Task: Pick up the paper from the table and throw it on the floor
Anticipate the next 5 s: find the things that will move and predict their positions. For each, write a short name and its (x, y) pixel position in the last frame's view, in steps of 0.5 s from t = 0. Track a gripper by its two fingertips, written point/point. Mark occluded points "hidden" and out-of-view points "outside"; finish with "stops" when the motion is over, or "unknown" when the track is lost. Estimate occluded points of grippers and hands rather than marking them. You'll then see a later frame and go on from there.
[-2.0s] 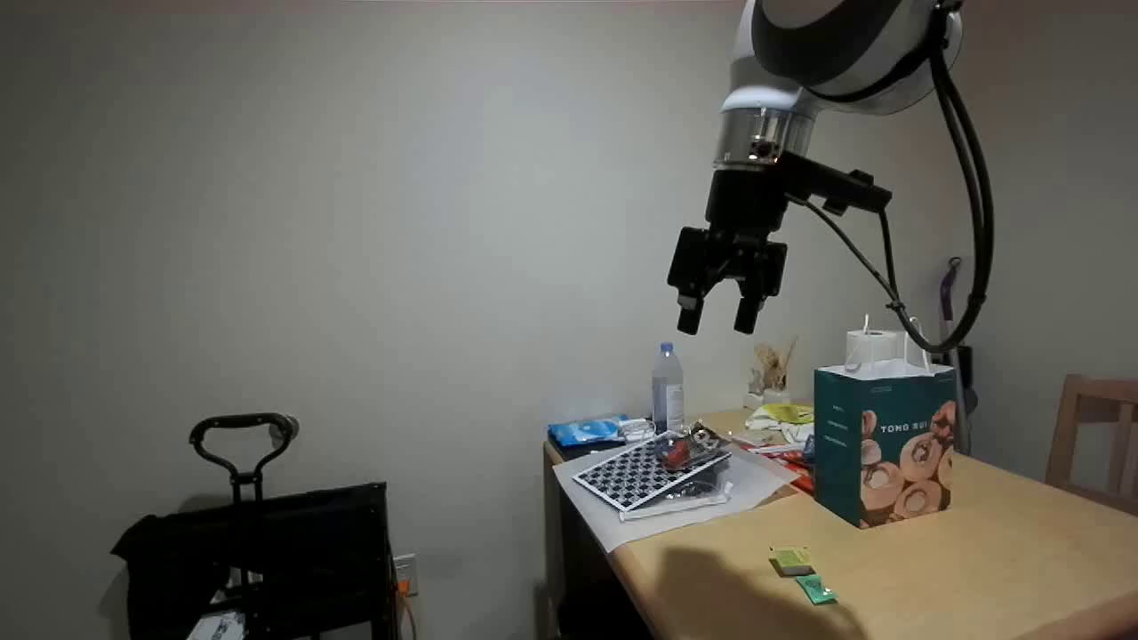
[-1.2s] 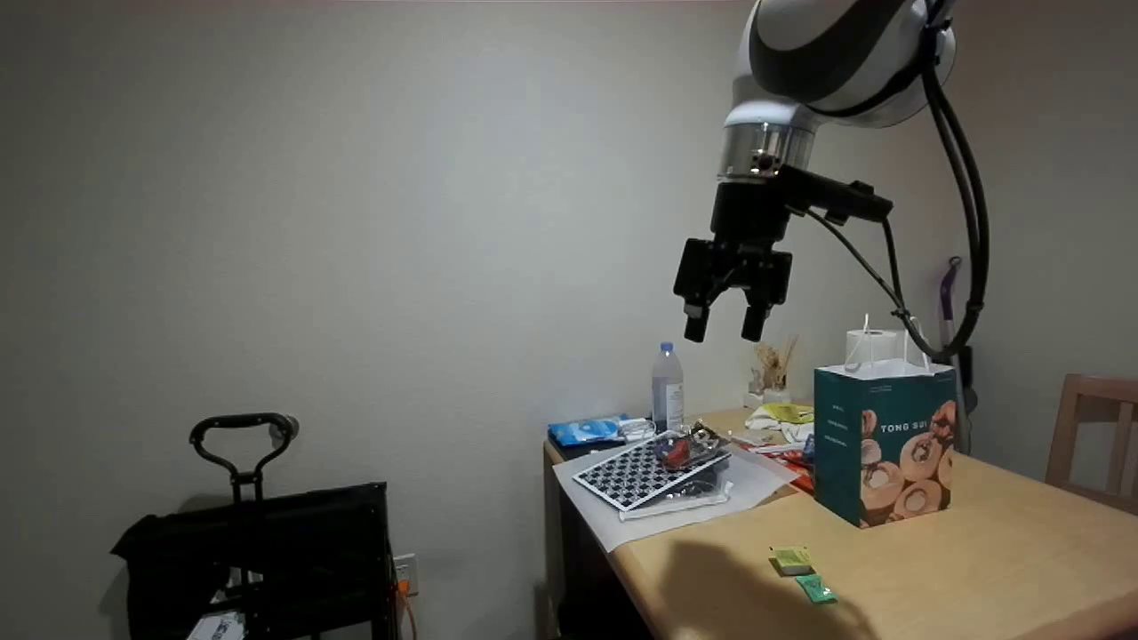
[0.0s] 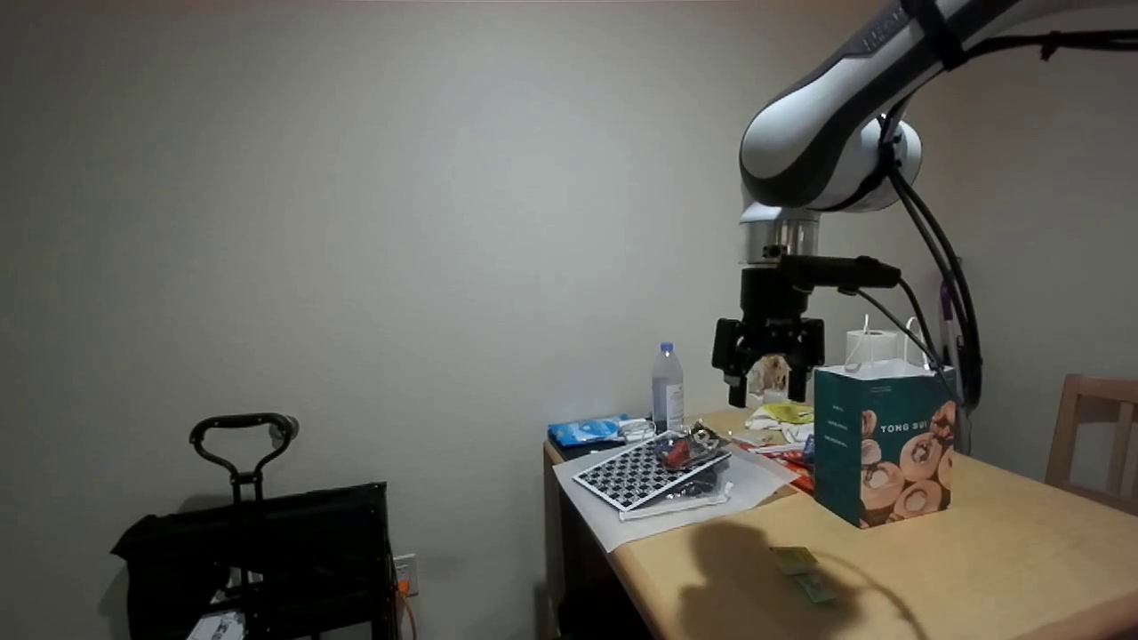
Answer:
gripper: (796, 402)/(741, 408) (841, 458)/(802, 479) (846, 471)/(807, 492) (845, 476)/(818, 503) (834, 481)/(822, 515) (824, 483)/(821, 517) (803, 489)/(813, 523) (796, 504)/(811, 540) (797, 548)/(823, 584) (787, 537)/(809, 572) (784, 545)/(806, 580)

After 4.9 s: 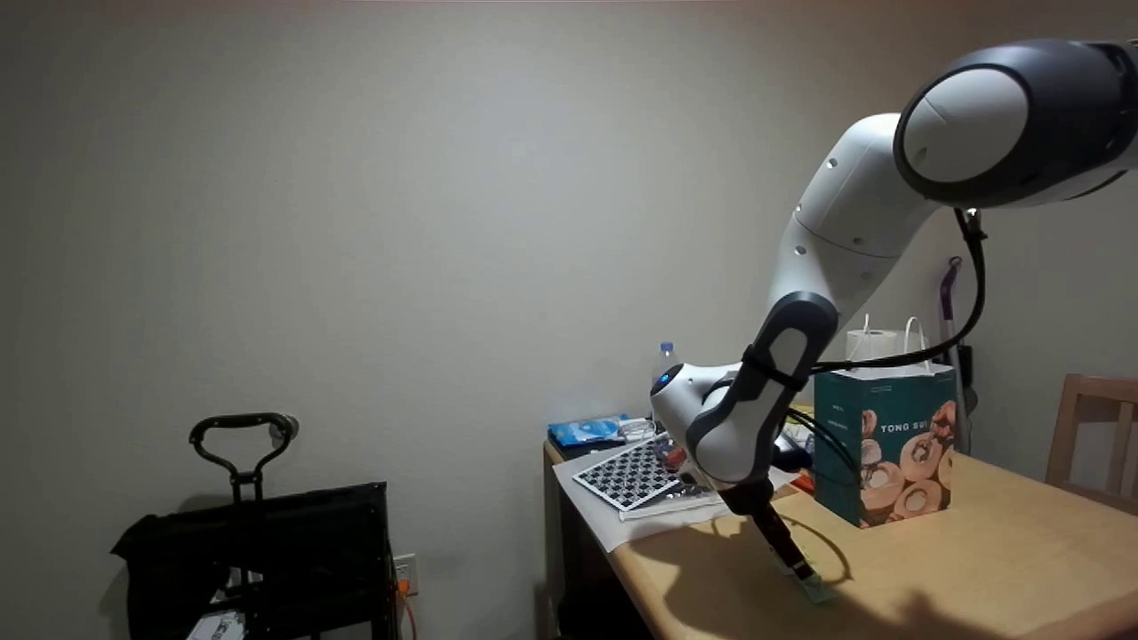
small sauce cup with yellow-green lid: (791, 562) (798, 562) (795, 558) (763, 538) (731, 518) (723, 536) (718, 560) (715, 572) stops
gripper: (783, 538)/(805, 573) (789, 557)/(807, 585) (793, 562)/(802, 574) (768, 544)/(771, 548) (728, 521)/(733, 528) (735, 510)/(753, 535) (747, 499)/(768, 536) stops

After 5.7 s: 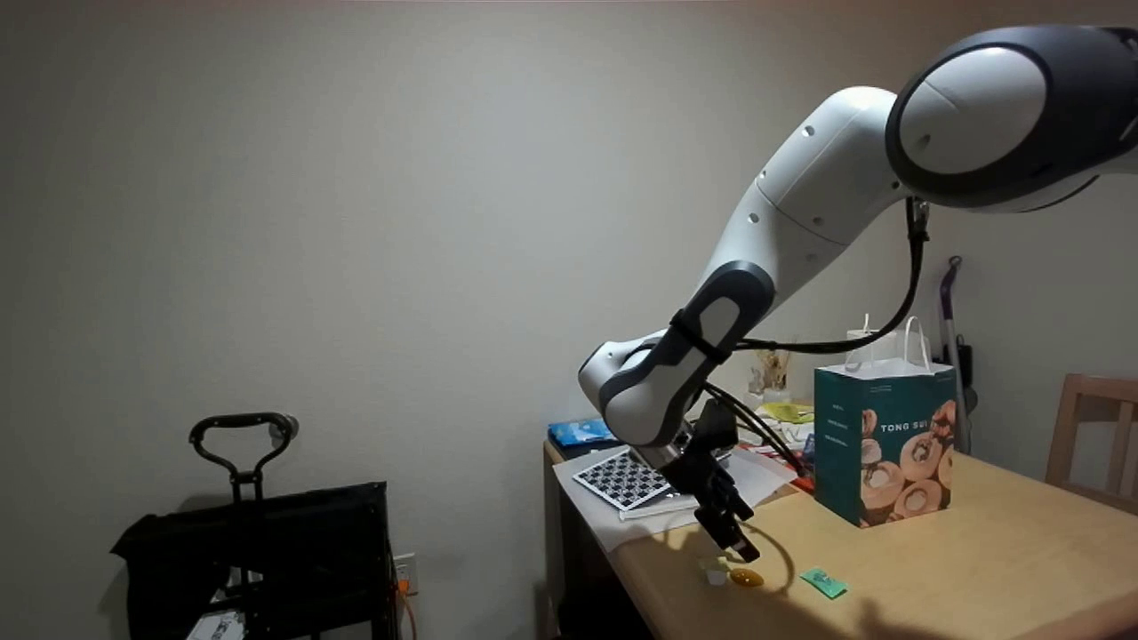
small sauce cup with yellow-green lid: (715, 572) (715, 572) (715, 572) (715, 572) (715, 572) (715, 572) (715, 572) (715, 572) (702, 569) (688, 568) (677, 568)
gripper: (750, 518)/(754, 557) (749, 526)/(737, 566) (746, 535)/(719, 574) (731, 568)/(682, 596) (735, 568)/(683, 593) (733, 567)/(677, 586) (738, 565)/(682, 582) (738, 570)/(688, 582) (713, 573)/(689, 579) (694, 571)/(692, 572) (676, 574)/(673, 575)

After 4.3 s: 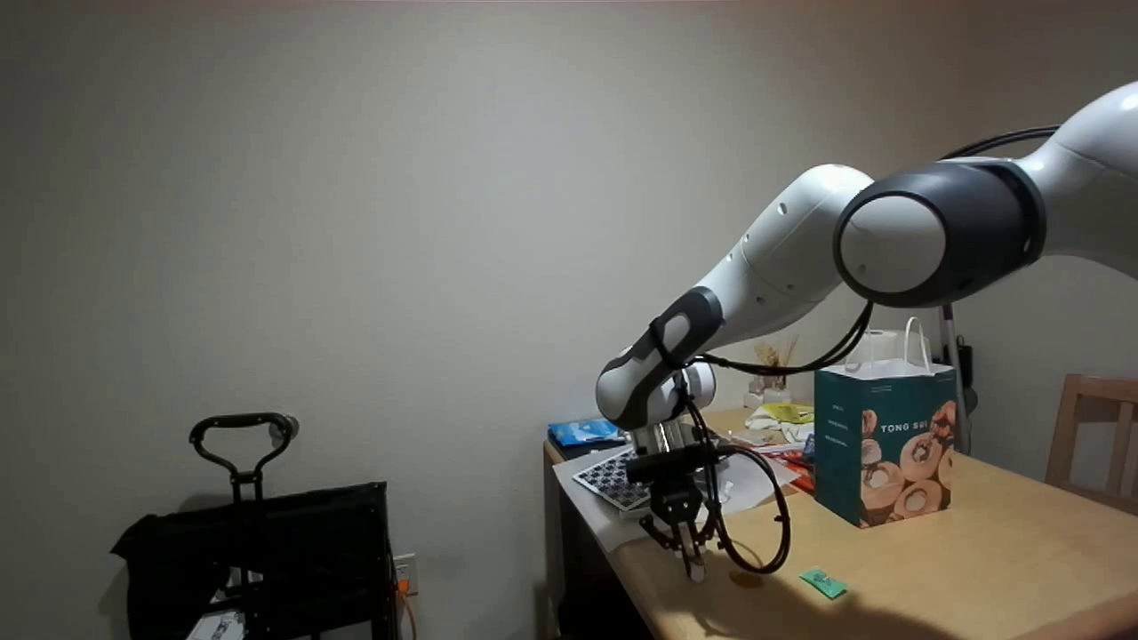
small sauce cup with yellow-green lid: (693, 567) (682, 568) (670, 569) (689, 557) (700, 564) (706, 573) stops
gripper: (702, 572)/(693, 574) (684, 573)/(681, 574) (672, 575)/(670, 576) (691, 562)/(689, 563) (714, 556)/(698, 559) (719, 552)/(678, 559) (712, 540)/(659, 548) (692, 532)/(639, 538) (691, 532)/(637, 538) (691, 532)/(637, 538) (703, 549)/(653, 547)

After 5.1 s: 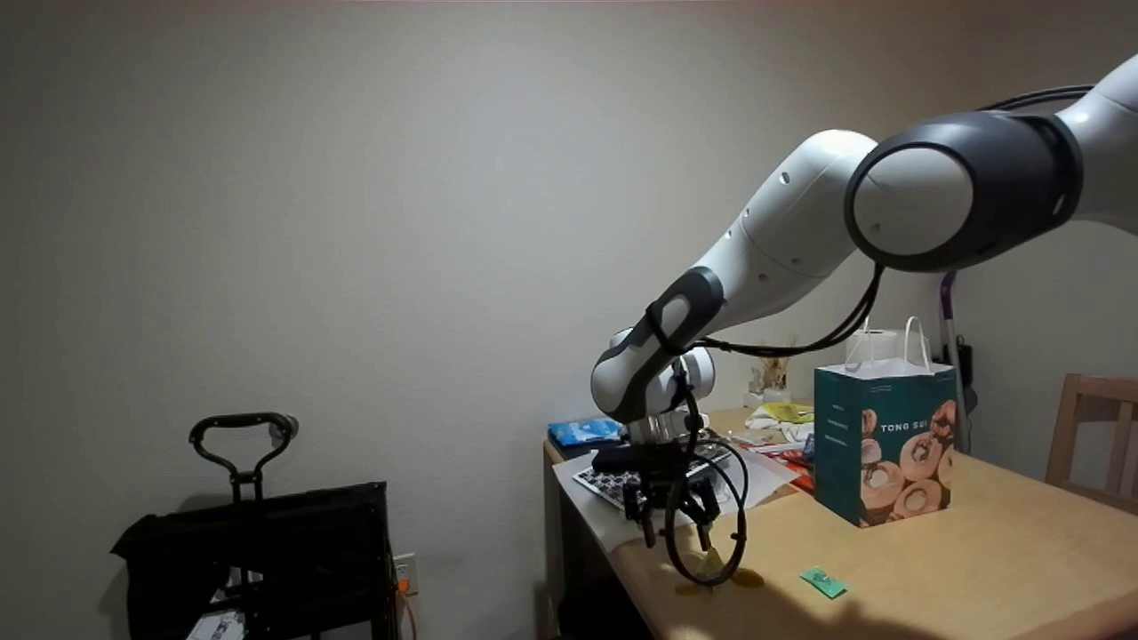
small sauce cup with yellow-green lid: (708, 574) (708, 574) (708, 574) (700, 572) (692, 571) (685, 568) (684, 559) (683, 546) (679, 533) (639, 548) (603, 580)
gripper: (705, 549)/(655, 547) (717, 550)/(664, 553) (716, 569)/(676, 577) (698, 572)/(683, 575) (688, 570)/(685, 570) (683, 563)/(681, 563) (681, 559)/(679, 560) (681, 547)/(679, 547) (683, 537)/(681, 537) (627, 552)/(625, 553) (596, 589)/(594, 590)

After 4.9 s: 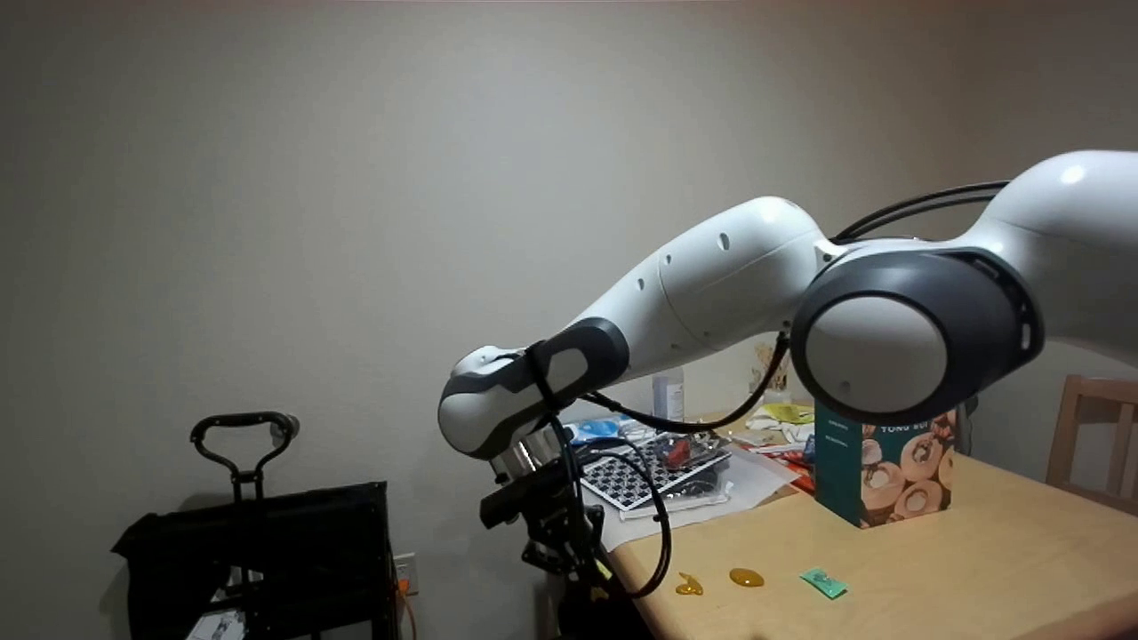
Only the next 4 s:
gripper: (596, 588)/(594, 590) (595, 608)/(592, 609) outside outside outside (600, 638)/outside stops

